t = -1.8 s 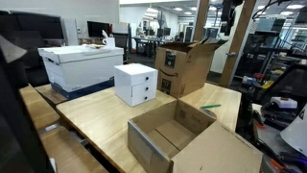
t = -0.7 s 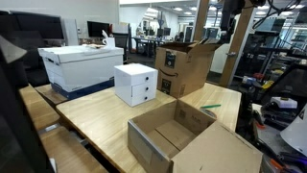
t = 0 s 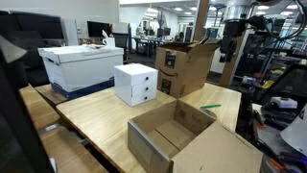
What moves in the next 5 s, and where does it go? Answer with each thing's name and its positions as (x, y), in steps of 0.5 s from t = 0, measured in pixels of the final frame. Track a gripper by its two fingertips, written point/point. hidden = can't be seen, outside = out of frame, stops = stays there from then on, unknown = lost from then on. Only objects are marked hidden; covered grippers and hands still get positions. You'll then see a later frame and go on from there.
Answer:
gripper: (228, 63)/(222, 63) (227, 72)/(221, 74) (222, 75)/(215, 79) (222, 76)/(215, 80) (221, 80)/(213, 84) (222, 89)/(214, 94) (223, 97)/(214, 102) (220, 102)/(211, 108) (221, 107)/(211, 113) (219, 113)/(213, 117) (217, 116)/(215, 117)

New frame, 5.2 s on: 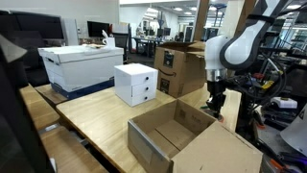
red tape roll: (214, 119) (221, 117) (221, 108) (218, 98) (214, 91) (212, 88) (212, 90) (208, 95) (203, 102) (197, 111) (189, 118)
gripper: (217, 116)/(216, 117) (226, 115)/(225, 116) (227, 106)/(226, 107) (223, 97)/(222, 97) (218, 90)/(218, 91) (214, 86)/(213, 87) (213, 87)/(212, 88) (207, 91)/(207, 92) (201, 98)/(202, 99) (196, 105)/(196, 106) (189, 112)/(189, 114)

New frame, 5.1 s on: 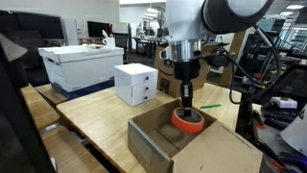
red tape roll: (188, 120) (184, 123) (183, 124) (182, 127) (181, 130) (180, 133) stops
gripper: (188, 114)/(188, 115) (185, 117)/(185, 118) (184, 117)/(184, 119) (183, 121)/(183, 122) (182, 118)/(181, 124) (179, 104)/(176, 114) (181, 90)/(175, 98) (193, 86)/(186, 92) (206, 86)/(198, 90) (215, 88)/(211, 92) (220, 87)/(220, 91)

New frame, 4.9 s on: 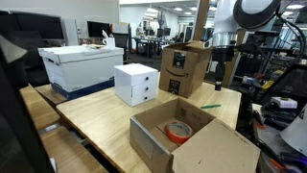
gripper: (219, 87)/(218, 91) (218, 84)/(223, 89) (215, 75)/(220, 82) (211, 71)/(215, 78) (206, 72)/(209, 79) (202, 74)/(204, 83) (199, 72)/(200, 82) (195, 70)/(195, 81) (189, 70)/(189, 81) (186, 71)/(185, 81) (191, 78)/(190, 89)

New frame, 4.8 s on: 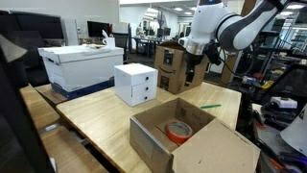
gripper: (187, 75)/(186, 85) (199, 84)/(199, 94) (205, 83)/(206, 93) (206, 85)/(209, 94) (210, 92)/(215, 100) (213, 98)/(219, 106) (213, 98)/(219, 107) (212, 99)/(218, 108) (210, 102)/(218, 111) (210, 104)/(215, 110) (210, 106)/(213, 109)

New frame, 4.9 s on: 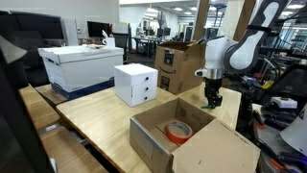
green pen: (211, 106) (211, 107) (213, 107) (214, 106) (210, 102) (206, 98) (201, 92) (197, 95) (190, 100) (180, 111) (171, 121)
gripper: (210, 106)/(213, 109) (211, 107)/(212, 108) (214, 108)/(216, 109) (214, 107)/(216, 109) (209, 103)/(210, 105) (206, 99)/(208, 101) (201, 93)/(204, 95) (198, 95)/(201, 97) (190, 100)/(195, 102) (181, 109)/(186, 112) (173, 119)/(178, 122)

